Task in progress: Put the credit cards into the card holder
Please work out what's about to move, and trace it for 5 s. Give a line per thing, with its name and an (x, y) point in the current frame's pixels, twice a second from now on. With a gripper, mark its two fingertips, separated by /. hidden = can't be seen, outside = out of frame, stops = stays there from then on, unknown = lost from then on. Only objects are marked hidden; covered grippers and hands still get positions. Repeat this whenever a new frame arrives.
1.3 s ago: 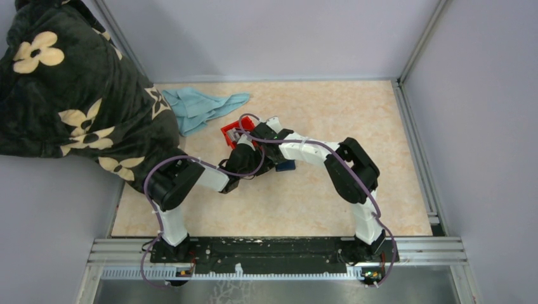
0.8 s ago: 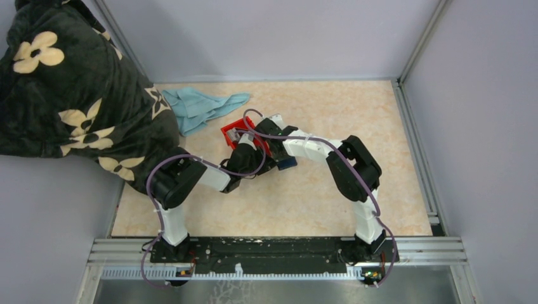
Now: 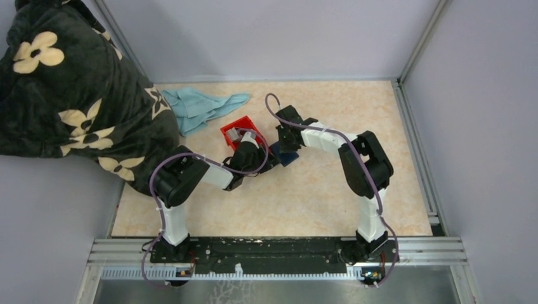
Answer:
robot's left gripper: (277, 164)/(278, 163) (277, 164)/(278, 163) (276, 163)/(278, 162) (275, 163)/(277, 163) (268, 164)/(271, 163) (282, 137)/(285, 136) (292, 143)/(293, 143) (284, 152)/(286, 152) stops

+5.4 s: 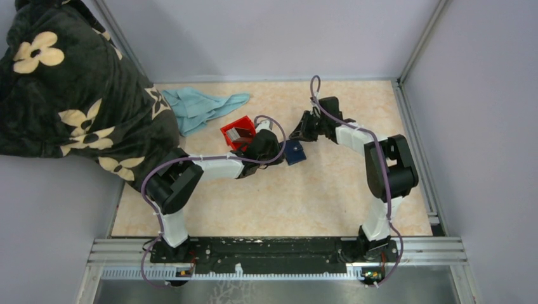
robot's left gripper: (283, 155)/(285, 155) (283, 155)/(285, 155) (283, 155)/(285, 155) (283, 155)/(284, 155) (283, 155)/(284, 155) (283, 155)/(284, 155) (283, 155)/(284, 155) (286, 149)/(288, 149) (291, 141)/(293, 140) (303, 143)/(303, 143) (288, 151)/(290, 151)

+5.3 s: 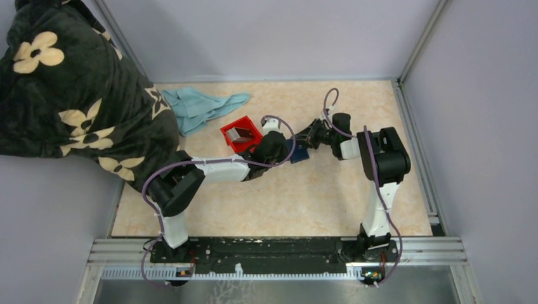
robot's right gripper: (290, 138)/(291, 139) (298, 135)/(299, 137) (299, 143)/(305, 144) (304, 141)/(307, 141) (295, 144)/(301, 143) (296, 147)/(302, 146) (300, 146)/(303, 145) (300, 148)/(307, 145) (301, 147)/(308, 144) (303, 144)/(305, 143) (303, 144)/(304, 143)

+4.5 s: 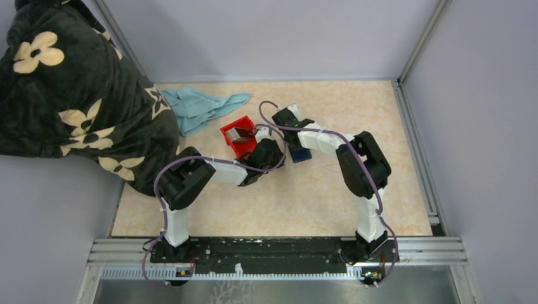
navy blue card holder: (300, 150) (300, 150) (299, 150) (299, 150) (299, 150) (299, 150) (299, 149) (298, 146) (295, 143) (293, 140) (289, 147)
robot's right gripper: (303, 144)/(305, 143) (303, 144)/(304, 143) (302, 146)/(302, 146) (302, 148)/(302, 148) (302, 148)/(302, 148) (301, 148)/(301, 148) (301, 148)/(301, 148) (299, 144)/(299, 143) (293, 140)/(293, 140) (288, 140)/(293, 138) (287, 145)/(292, 143)

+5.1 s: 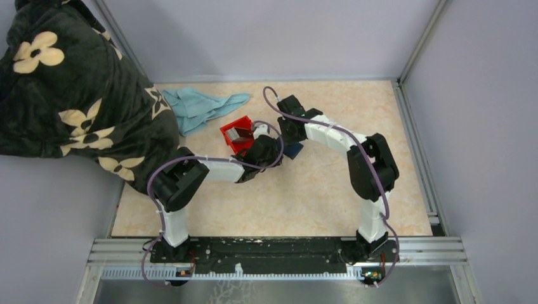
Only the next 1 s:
robot's left gripper: (276, 156)/(282, 155) (272, 170)/(284, 171) (233, 183)/(255, 181)
robot's right gripper: (287, 143)/(292, 141) (307, 150)/(319, 149) (318, 160)/(334, 161)

